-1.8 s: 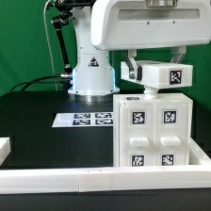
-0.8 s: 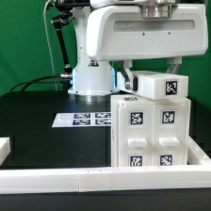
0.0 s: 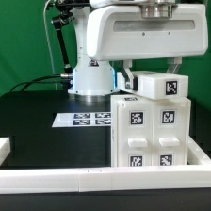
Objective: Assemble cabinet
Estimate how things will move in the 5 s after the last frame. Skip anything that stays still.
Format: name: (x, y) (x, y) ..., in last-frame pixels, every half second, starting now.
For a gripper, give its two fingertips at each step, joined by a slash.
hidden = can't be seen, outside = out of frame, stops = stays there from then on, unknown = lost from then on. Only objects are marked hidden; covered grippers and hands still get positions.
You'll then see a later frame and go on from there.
white cabinet top: (153, 85) (153, 85) (153, 85) (153, 86) (158, 86) (164, 85) (166, 85) (165, 85) (164, 86) stops
white cabinet body with doors: (150, 136) (151, 136) (152, 136) (156, 135) (161, 135) (165, 135) stops
gripper: (136, 89)/(165, 86) (135, 89)/(166, 86) (135, 88)/(169, 87) (138, 88)/(171, 88) (147, 87)/(174, 89) (154, 87)/(173, 90) (162, 86)/(167, 90) (165, 86)/(162, 91) (168, 77)/(170, 82) (171, 69)/(177, 71) (163, 70)/(195, 68)

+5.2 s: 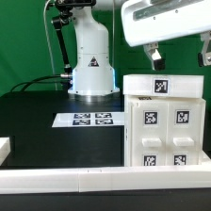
gripper: (163, 70)/(201, 66) (157, 71)/(206, 64) (158, 72)/(208, 64) (158, 71)/(199, 64) (167, 76)/(188, 70) (166, 82)/(172, 76) (162, 86)/(168, 81) (161, 86)/(169, 81) (154, 86)/(177, 82) (149, 85)/(182, 82) (149, 85)/(184, 83)

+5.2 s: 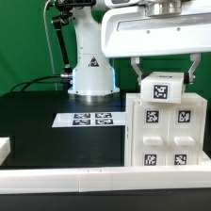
gripper: (149, 85)/(184, 83) (148, 85)/(181, 85) (151, 85)/(178, 85) (157, 84)/(173, 86) (163, 84)/(167, 87) (169, 83)/(163, 87) (174, 76)/(172, 79) (176, 68)/(178, 67) (167, 70)/(196, 66) (157, 72)/(203, 64) (154, 74)/(205, 63)

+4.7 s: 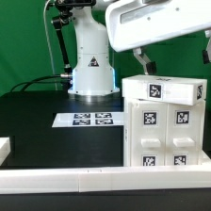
gripper: (156, 73)/(204, 64) (152, 74)/(204, 64) (148, 75)/(192, 65) (152, 79)/(184, 72) (149, 87)/(176, 79) (152, 87)/(172, 81) (149, 87)/(176, 81) (145, 86)/(180, 81) (147, 86)/(183, 82) (149, 85)/(180, 83) (154, 84)/(174, 83)

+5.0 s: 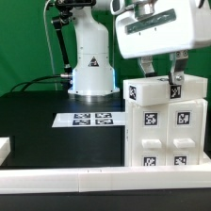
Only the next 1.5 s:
white cabinet top: (165, 90) (169, 89) (168, 88) (161, 89)
white cabinet body with doors: (165, 136) (166, 136) (165, 135) (160, 136)
gripper: (154, 84)/(174, 83) (161, 82)/(169, 84) (165, 80)/(165, 83) (169, 78)/(168, 82)

